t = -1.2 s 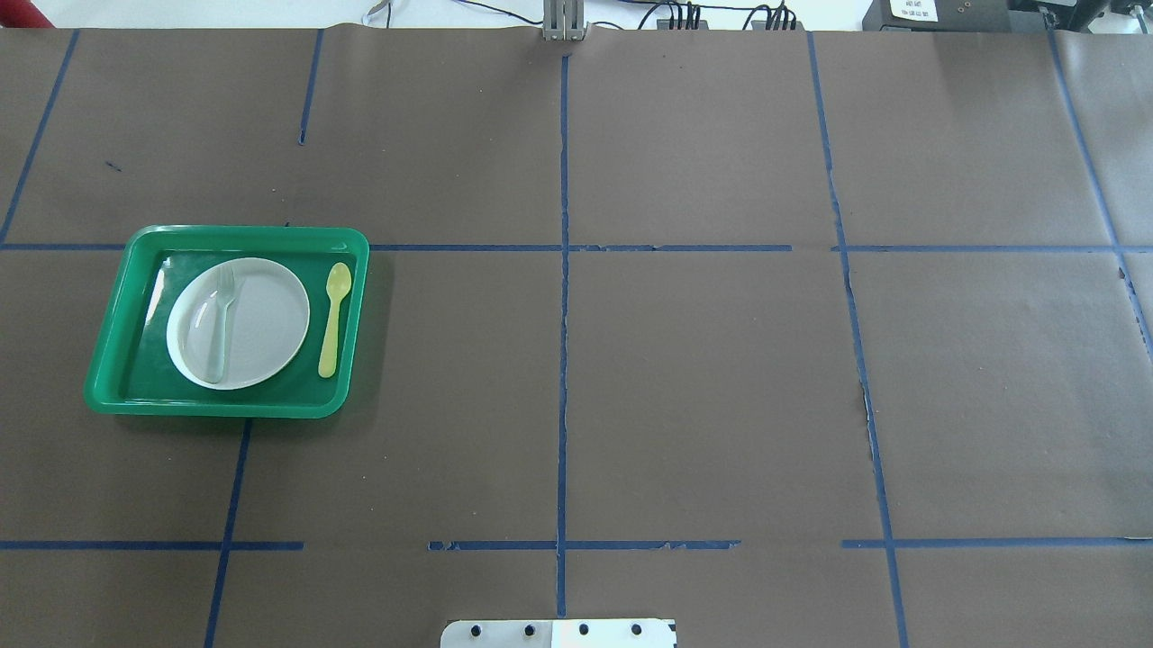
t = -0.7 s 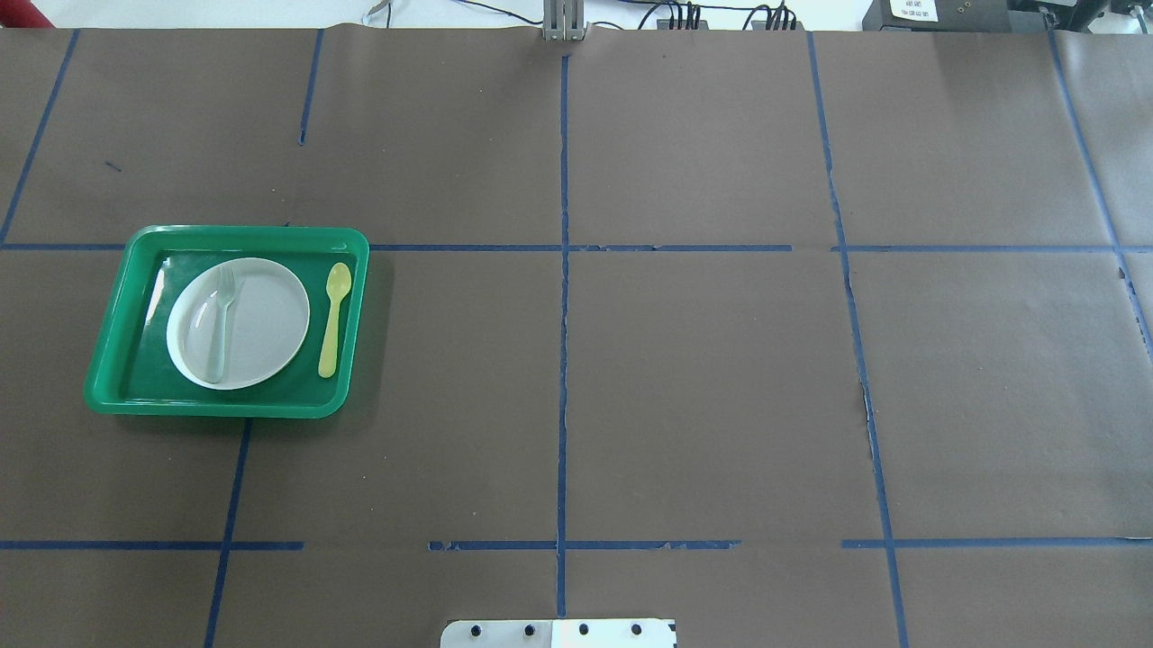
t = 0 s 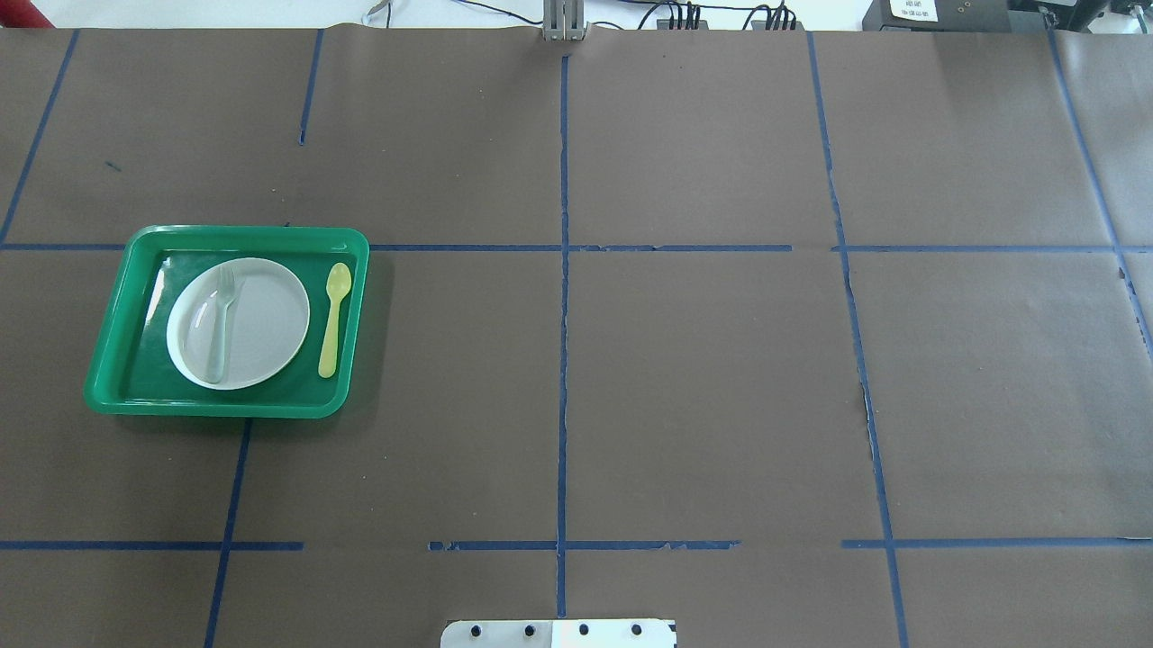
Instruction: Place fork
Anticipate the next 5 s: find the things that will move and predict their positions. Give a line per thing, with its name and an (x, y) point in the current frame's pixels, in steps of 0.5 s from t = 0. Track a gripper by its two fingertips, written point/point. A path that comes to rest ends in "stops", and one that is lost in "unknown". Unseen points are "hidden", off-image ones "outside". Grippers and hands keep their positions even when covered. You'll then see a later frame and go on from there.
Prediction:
pale green plastic fork: (222, 324) (222, 324) (222, 324) (222, 324) (222, 324) (221, 324) (217, 320) (205, 318) (155, 322) (141, 322) (144, 323)
robot's left gripper: outside outside (77, 294)/(139, 297) (129, 304)/(191, 304) (177, 313)/(235, 311) (193, 324)/(237, 323) (214, 325)/(224, 325) (213, 321)/(219, 321) (161, 328)/(167, 329) (142, 326)/(148, 327) (145, 326)/(153, 327)

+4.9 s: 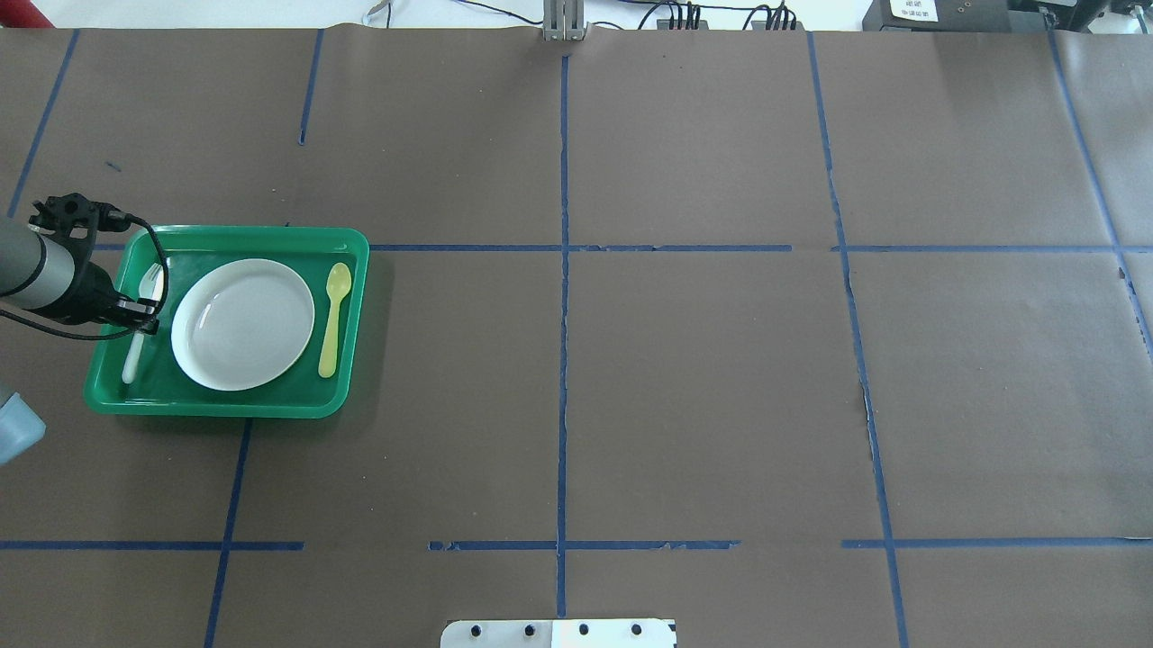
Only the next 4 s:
robot's left gripper: (145, 326)/(151, 327) (121, 316)/(167, 323) (55, 256)/(99, 260) outside outside outside outside outside outside

